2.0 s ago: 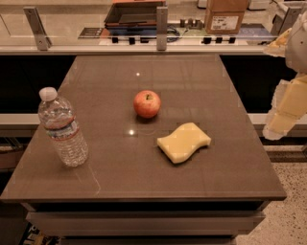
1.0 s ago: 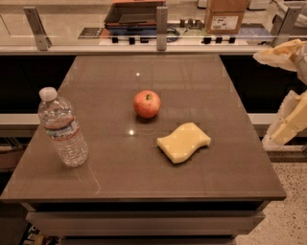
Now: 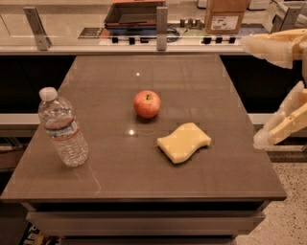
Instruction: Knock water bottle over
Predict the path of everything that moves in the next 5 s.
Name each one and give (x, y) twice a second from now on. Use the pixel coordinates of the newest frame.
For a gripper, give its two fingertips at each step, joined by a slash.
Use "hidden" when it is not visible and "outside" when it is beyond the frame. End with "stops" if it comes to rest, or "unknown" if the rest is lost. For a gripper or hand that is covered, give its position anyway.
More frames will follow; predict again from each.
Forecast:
robot gripper: (258, 143)/(242, 43) (248, 141)/(237, 41) (218, 133)/(217, 38) (167, 123)/(186, 40) (132, 119)/(160, 44) (108, 121)/(137, 51) (91, 128)/(118, 61) (82, 132)/(110, 65) (74, 135)/(102, 69) (66, 139)/(94, 73) (61, 144)/(88, 78)

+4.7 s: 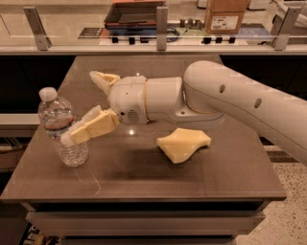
clear plastic water bottle: (63, 129) (63, 129) (63, 129) (63, 129) (63, 129) (63, 128) (61, 128) (64, 125) (74, 118) (82, 114) (88, 115)
robot gripper: (64, 140)/(92, 74) (59, 146)/(86, 79) (51, 152)/(80, 83) (48, 148)/(74, 91) (46, 143)/(68, 99) (44, 139)/(62, 105) (43, 135)/(59, 106) (46, 132)/(62, 103) (56, 124)/(71, 96) (65, 120)/(79, 93) (70, 120)/(84, 95)

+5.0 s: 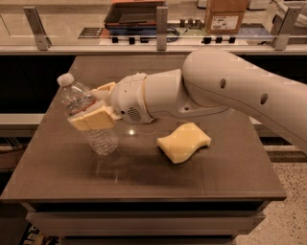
clear plastic water bottle: (88, 115) (91, 117) (93, 116) (95, 118) (96, 120) (89, 127) (78, 135) (71, 138) (64, 141) (62, 141) (61, 140)
robot gripper: (70, 120)/(84, 95) (72, 122)/(84, 97) (73, 123)/(84, 100) (76, 126)/(86, 103) (79, 128)/(89, 106) (72, 137)/(81, 114) (60, 147)/(68, 124) (54, 151)/(61, 128) (47, 156)/(54, 132) (46, 156)/(53, 132) (45, 156)/(52, 132)

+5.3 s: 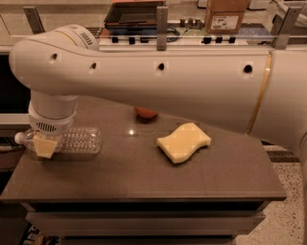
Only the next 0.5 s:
clear plastic water bottle: (60, 140) (65, 131)
robot gripper: (44, 156)/(51, 133) (37, 170)/(56, 118)

